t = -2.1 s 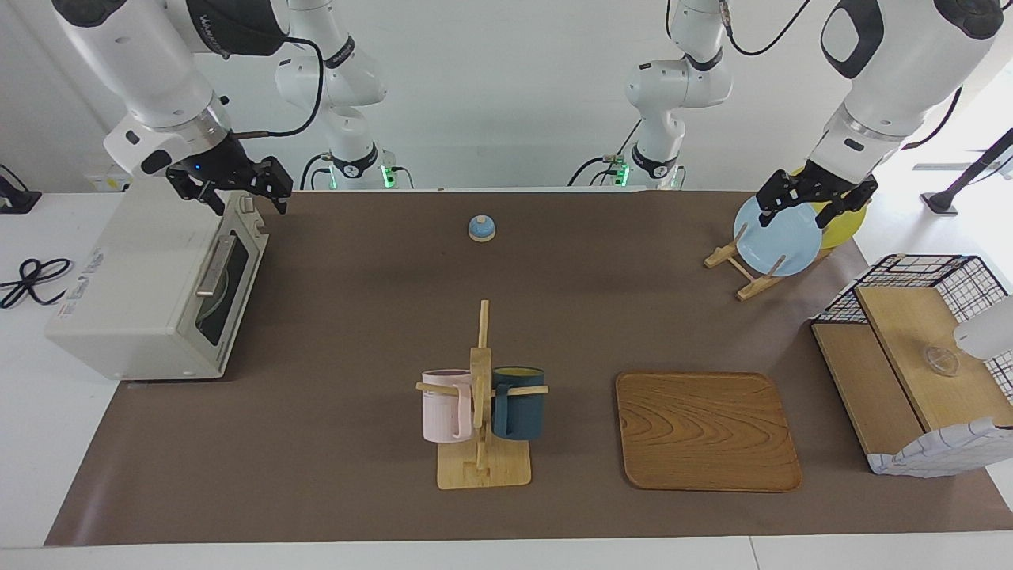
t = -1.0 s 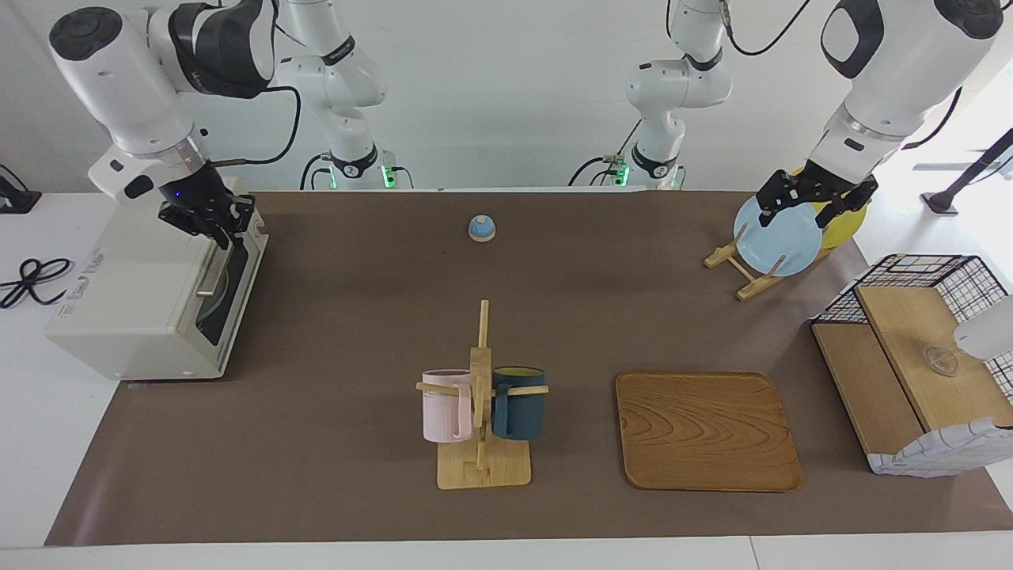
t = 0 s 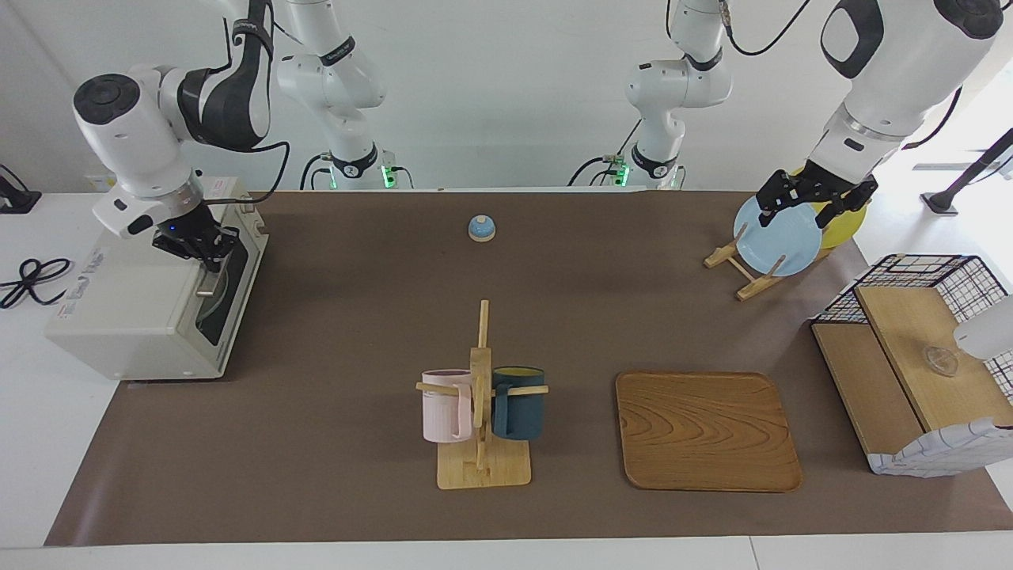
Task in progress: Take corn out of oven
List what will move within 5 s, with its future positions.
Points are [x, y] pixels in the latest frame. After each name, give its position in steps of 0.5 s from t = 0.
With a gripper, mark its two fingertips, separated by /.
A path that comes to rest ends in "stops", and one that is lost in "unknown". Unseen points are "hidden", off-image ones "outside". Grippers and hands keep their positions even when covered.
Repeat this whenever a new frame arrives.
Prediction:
oven door: [225, 291] [225, 291] [237, 291] [255, 297] [269, 304] [276, 311] stops
pale green plate: hidden hidden [196, 293] [205, 293] [215, 293] [222, 295] stops
yellow corn cob: hidden hidden [193, 287] [201, 287] [213, 287] [222, 288] stops
robot's right gripper: [213, 267]/[214, 267] [215, 269]/[216, 269] [249, 276]/[249, 276] [282, 289]/[282, 289] [312, 312]/[313, 312] [319, 318]/[320, 318] [320, 319]/[321, 319] [313, 307]/[315, 307] [269, 289]/[284, 289] stops

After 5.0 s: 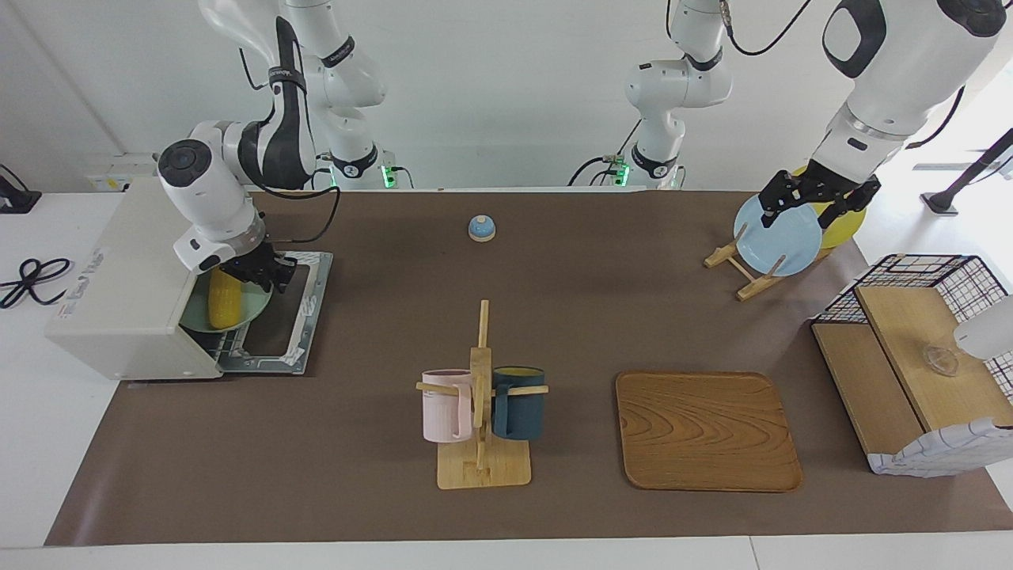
pale green plate: [223, 296] [223, 296] [229, 291] [279, 293] [371, 290] [465, 290] [485, 296] stops
yellow corn cob: [225, 290] [225, 290] [229, 290] [274, 288] [359, 282] [451, 285] [473, 289] stops
robot's left gripper: [770, 223]/[823, 223] [771, 225]/[825, 225] [771, 225]/[825, 225] [764, 232]/[818, 232] [755, 236]/[809, 239] [754, 242]/[808, 247] [752, 251]/[806, 258] [748, 254]/[802, 263] [684, 273]/[734, 289] [592, 281]/[638, 300] [525, 295]/[568, 313]
robot's right gripper: [267, 289]/[281, 290] [264, 289]/[273, 289] [272, 288]/[275, 288] [318, 282]/[319, 282] [412, 276]/[413, 276] [512, 283]/[513, 283] [526, 296]/[527, 296] [509, 289]/[541, 292] [412, 259]/[420, 260] [359, 276]/[360, 276] [347, 290]/[348, 290]

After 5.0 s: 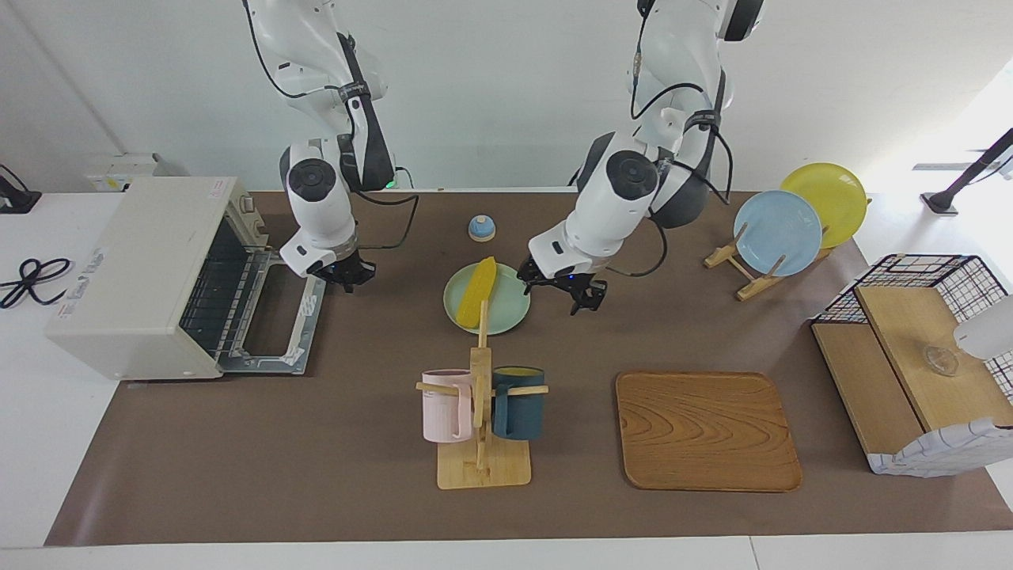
oven door: [277, 312] [277, 312] [277, 312] [277, 312] [276, 309] [256, 297] [228, 292] stops
yellow corn cob: [476, 293] [476, 293] [476, 293] [476, 293] [476, 293] [482, 296] [518, 299] [596, 334] [661, 381] [689, 415] [696, 434]
robot's left gripper: [529, 295]/[571, 313] [478, 297]/[519, 313] [465, 295]/[504, 308] [463, 296]/[502, 308] [461, 295]/[499, 307] [471, 303]/[494, 310] [503, 305]/[527, 310] [601, 337]/[628, 339] [651, 394]/[677, 393] [683, 426]/[709, 426] [685, 449]/[711, 448]
robot's right gripper: [348, 290]/[349, 290] [328, 290]/[328, 290] [328, 290]/[328, 290] [327, 290]/[328, 290] [325, 288]/[326, 288] [291, 267]/[291, 267] [235, 252]/[236, 252] [219, 240]/[219, 240] [250, 232]/[254, 231] [269, 232]/[281, 231] [251, 229]/[302, 223]

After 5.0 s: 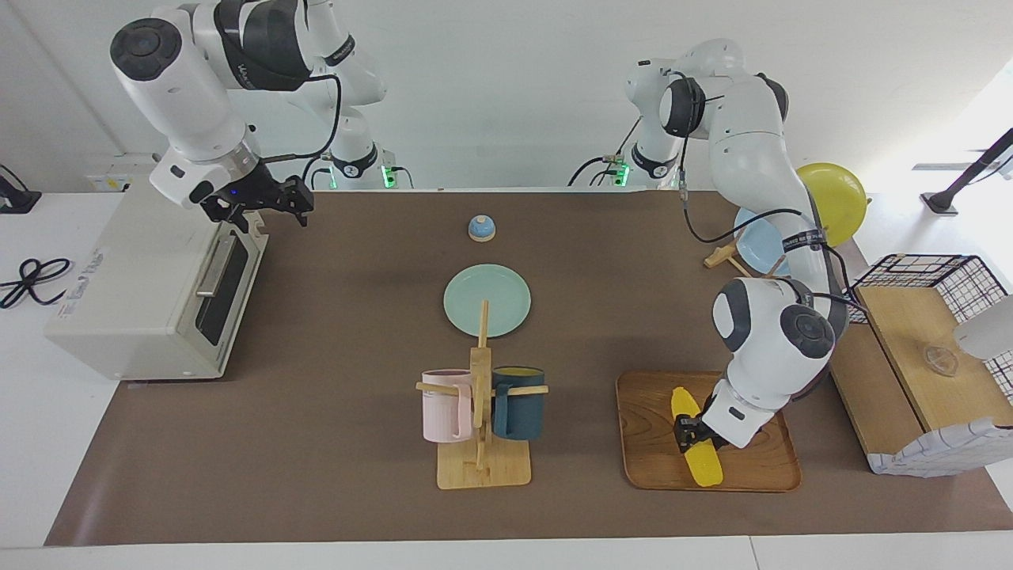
robot's left gripper: [686, 449]/[712, 449] [682, 445]/[728, 445] [705, 399]/[756, 399] [743, 313]/[796, 311] [757, 235]/[808, 232] [746, 217]/[795, 214] [742, 224]/[791, 222] [741, 233]/[790, 231] stops

